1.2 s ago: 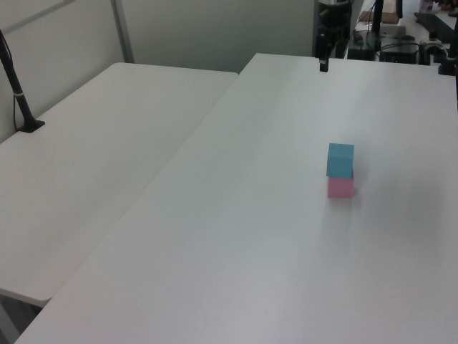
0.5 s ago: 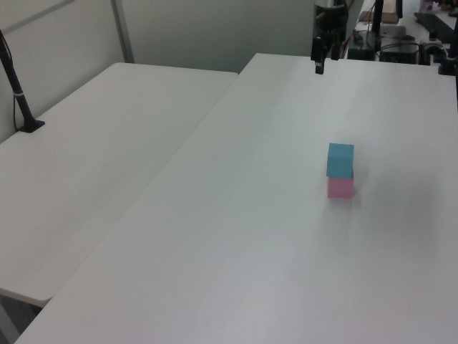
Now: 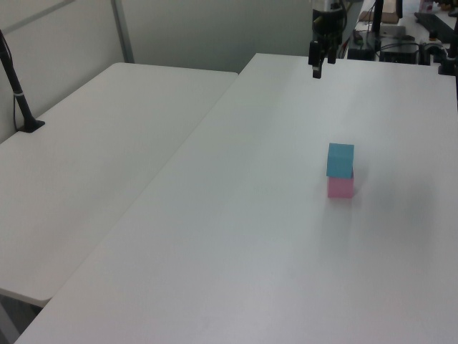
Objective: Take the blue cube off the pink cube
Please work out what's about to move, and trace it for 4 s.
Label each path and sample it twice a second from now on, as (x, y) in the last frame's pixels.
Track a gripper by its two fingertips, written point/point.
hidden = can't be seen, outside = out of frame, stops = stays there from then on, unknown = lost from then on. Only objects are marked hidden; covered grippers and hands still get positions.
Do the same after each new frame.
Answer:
blue cube: (341, 161) (341, 161) (341, 161) (341, 161) (340, 161) (336, 152) (323, 129) (305, 125) (294, 135)
gripper: (331, 65)/(317, 79) (327, 69)/(315, 83) (331, 102)/(325, 120) (340, 132)/(339, 152) (343, 149)/(345, 169) (341, 150)/(343, 162) (328, 112)/(328, 122) (304, 121)/(303, 131) (299, 130)/(297, 141)

